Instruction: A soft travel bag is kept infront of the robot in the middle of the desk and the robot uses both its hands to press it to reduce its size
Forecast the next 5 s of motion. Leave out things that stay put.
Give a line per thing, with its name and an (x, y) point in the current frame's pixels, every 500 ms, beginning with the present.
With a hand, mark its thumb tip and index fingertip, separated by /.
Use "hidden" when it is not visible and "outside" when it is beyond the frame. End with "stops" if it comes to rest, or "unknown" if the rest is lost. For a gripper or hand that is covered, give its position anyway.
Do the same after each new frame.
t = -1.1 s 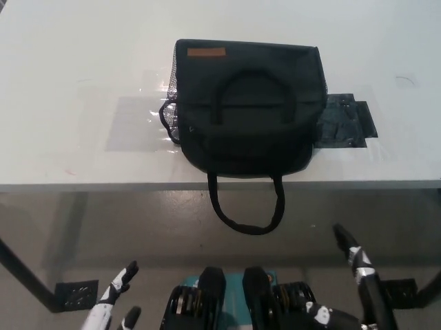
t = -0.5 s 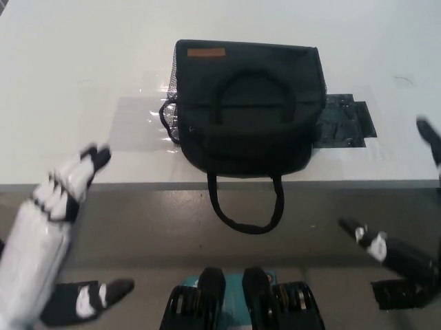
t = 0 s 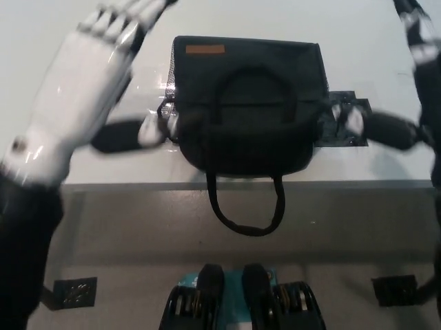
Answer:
black soft travel bag: (246, 107) (246, 107) (246, 107) (246, 107) (245, 109) (239, 120) (231, 141) (231, 145) (232, 139) (236, 127) (237, 125)
left hand: (202, 118)/(177, 0) (232, 15)/(201, 0) (244, 20)/(211, 5) (254, 47)/(221, 13) (252, 59)/(217, 29) (247, 92)/(211, 64) (239, 134)/(207, 102) (238, 141)/(207, 106) (236, 121)/(204, 86) (230, 41)/(198, 14) (215, 6)/(183, 0)
right hand: (318, 107)/(389, 0) (284, 45)/(334, 0) (262, 56)/(297, 3) (248, 82)/(273, 7) (245, 89)/(269, 19) (237, 115)/(260, 56) (228, 147)/(251, 99) (227, 151)/(250, 102) (230, 130)/(257, 83) (248, 51)/(287, 14) (290, 26)/(348, 0)

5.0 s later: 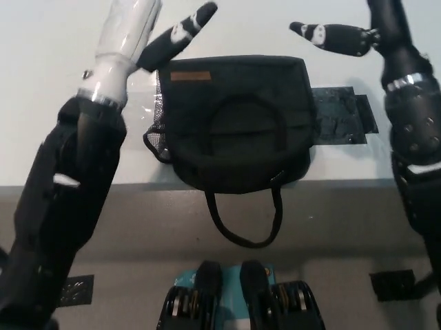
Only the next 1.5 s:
left hand: (215, 6)/(183, 0) (151, 157)/(141, 68) (73, 315)/(92, 207) (98, 302)/(110, 248)
right hand: (290, 26)/(348, 0) (320, 118)/(391, 0) (329, 271)/(400, 153) (312, 297)/(364, 215)

